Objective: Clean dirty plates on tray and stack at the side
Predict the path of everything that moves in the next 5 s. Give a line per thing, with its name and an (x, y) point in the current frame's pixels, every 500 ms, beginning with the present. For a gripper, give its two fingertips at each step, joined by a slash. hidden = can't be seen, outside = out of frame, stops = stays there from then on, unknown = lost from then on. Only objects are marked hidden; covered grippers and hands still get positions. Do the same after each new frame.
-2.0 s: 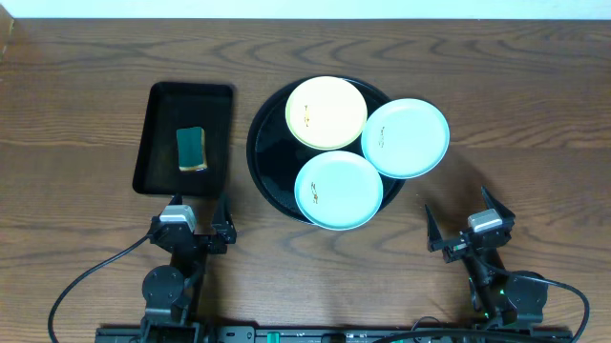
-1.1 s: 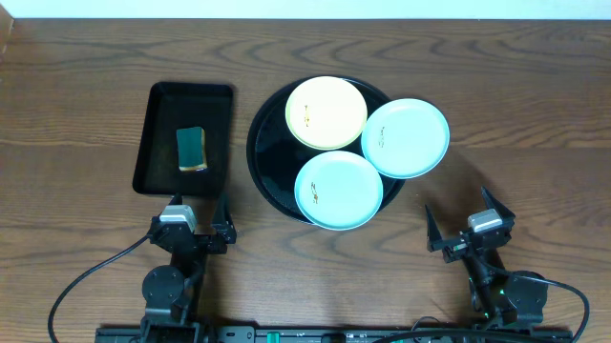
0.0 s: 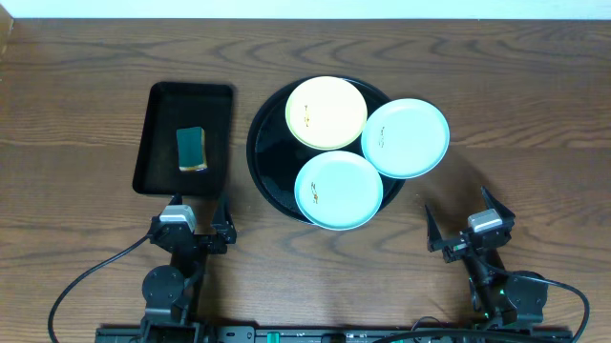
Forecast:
robot's left gripper: (181, 196)/(223, 195) (181, 195)/(222, 195) (160, 180)/(208, 178) (175, 147)/(222, 146) (184, 153)/(228, 148) (181, 164)/(224, 155) (180, 166)/(223, 157) (179, 169)/(222, 160) stops
robot's right gripper: (427, 205)/(478, 189) (427, 205)/(478, 189) (427, 205)/(478, 189) (424, 207)/(474, 188) (428, 207)/(478, 191) (430, 151)/(476, 150) (388, 172)/(413, 175) (373, 185)/(402, 193) (362, 174)/(391, 176) (368, 186)/(384, 188) (371, 190)/(384, 191)

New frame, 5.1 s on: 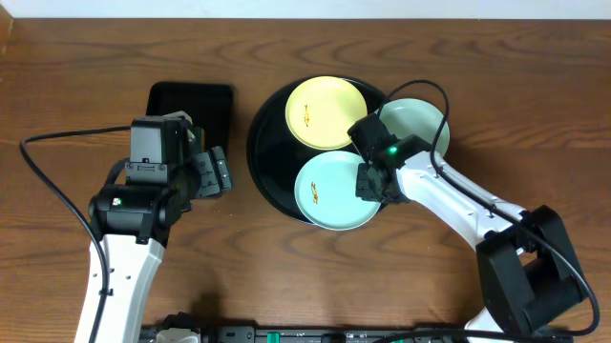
light blue plate: (338, 191) (337, 191) (335, 182) (334, 174) (332, 169) (328, 175) (325, 187) stops
light blue plate: (405, 138) (406, 138) (398, 139) (391, 141) stops
robot's left gripper: (181, 172)/(223, 163) (181, 172)/(223, 163) (177, 172)/(220, 162) (170, 165)/(213, 155) (176, 159)/(219, 150) (175, 151)/(217, 141) (167, 149)/(207, 139) (187, 155)/(195, 153) (173, 145)/(206, 140) stops
robot's right gripper: (372, 191)/(384, 192) (377, 196)/(381, 196) (378, 192)/(378, 192) (377, 154)/(377, 154) (381, 160)/(381, 160) (367, 156)/(367, 156) (361, 163)/(361, 163) stops

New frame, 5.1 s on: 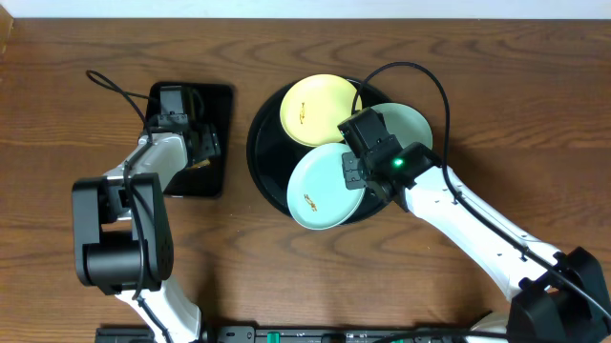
green and yellow sponge: (194, 146) (194, 141) (179, 104) (177, 98) (173, 86) (172, 83) (175, 93) (184, 106) (189, 113) stops
light blue plate: (327, 186) (324, 182) (327, 168) (334, 159) (332, 158) (329, 155) (334, 148) (333, 159) (330, 172) (326, 181) (323, 186)
robot's left gripper: (173, 148)/(207, 143) (192, 140)/(194, 140) (176, 106)/(178, 105) (174, 99)/(177, 99) (166, 75)/(169, 74) (172, 84)/(175, 84) (174, 97)/(176, 96) (190, 116)/(192, 116) stops
robot's right gripper: (362, 163)/(362, 163) (361, 160)/(361, 160) (364, 142)/(364, 142) (369, 136)/(369, 136) (366, 138)/(366, 138) (363, 131)/(363, 131) (372, 129)/(372, 129) (376, 153)/(376, 153) (372, 157)/(372, 157) (371, 183)/(371, 183) (360, 188)/(374, 190)

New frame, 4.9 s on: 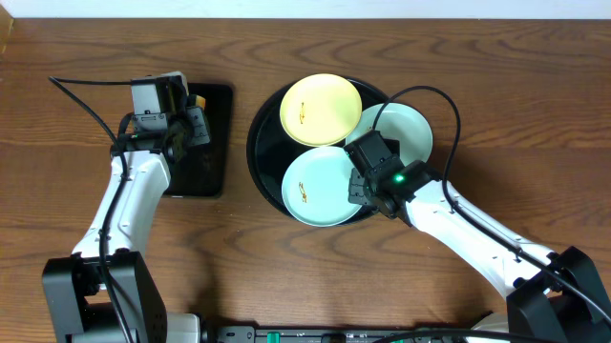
green and yellow sponge: (190, 114) (190, 114) (189, 114) (191, 109) (186, 88) (240, 114) (297, 146) (309, 157) (308, 156) (306, 156) (305, 161)
light blue plate: (324, 186) (321, 187) (318, 187) (319, 171) (331, 167) (334, 174) (334, 185) (335, 194) (331, 192) (327, 190) (326, 187)
robot's left gripper: (192, 120)/(194, 120) (192, 120)/(194, 120) (192, 120)/(194, 120) (192, 112)/(194, 112) (184, 92)/(187, 92) (245, 118)/(247, 118) (302, 159)/(304, 159) (306, 161)/(308, 162) (306, 152)/(308, 153) (304, 154)/(306, 155) (299, 167)/(301, 167)
robot's right gripper: (361, 185)/(374, 187) (358, 189)/(371, 190) (362, 188)/(362, 188) (363, 165)/(363, 165) (375, 158)/(375, 158) (379, 178)/(379, 178) (377, 188)/(377, 188) (377, 199)/(377, 199) (366, 186)/(366, 186) (366, 205)/(366, 205) (368, 198)/(368, 198)

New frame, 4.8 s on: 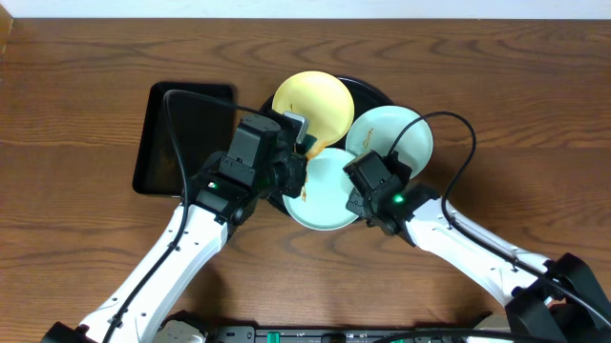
green and yellow sponge: (305, 155) (305, 172) (316, 180) (318, 184) (316, 187) (314, 185) (315, 183) (315, 178) (316, 171) (318, 164) (321, 158)
light blue plate: (325, 189) (327, 183) (327, 183) (327, 183) (327, 183) (327, 183) (328, 182) (328, 182) (329, 181) stops
robot's left gripper: (301, 161)/(303, 161) (305, 179)/(307, 180) (317, 187)/(319, 188) (317, 191)/(319, 192) (316, 193)/(318, 194) (311, 191)/(313, 192) (314, 188)/(315, 189) (312, 183)/(314, 184) (316, 175)/(318, 176) (316, 166)/(318, 167) (318, 160)/(319, 161)

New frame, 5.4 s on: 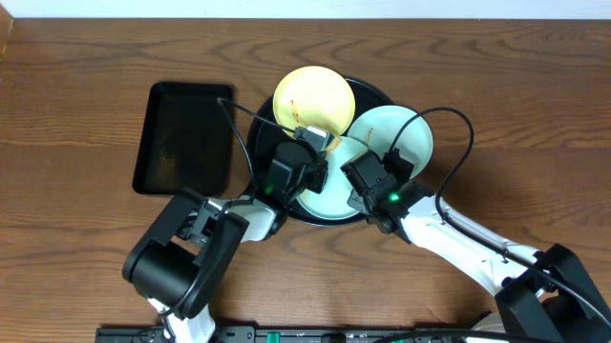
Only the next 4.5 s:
green and yellow sponge: (323, 152) (284, 135) (246, 118) (209, 137) (202, 146) stops
light blue plate: (333, 177) (331, 168) (329, 159) (325, 134) (320, 122) (340, 113) (435, 105) (509, 108) (498, 120) (493, 126)
robot's left gripper: (321, 149)/(323, 150) (327, 118)/(329, 119) (250, 112)/(252, 112) (203, 147)/(205, 146) (204, 144)/(206, 143) (205, 145)/(206, 144) (205, 146)/(207, 145) (205, 146)/(207, 145) (205, 146)/(207, 145) (207, 152)/(208, 151)
robot's right gripper: (370, 196)/(370, 196) (368, 193)/(368, 193) (370, 169)/(370, 169) (374, 121)/(374, 121) (353, 123)/(353, 123) (355, 122)/(355, 122) (520, 93)/(520, 93) (550, 122)/(551, 123) (530, 117)/(551, 128) (483, 139)/(503, 147)

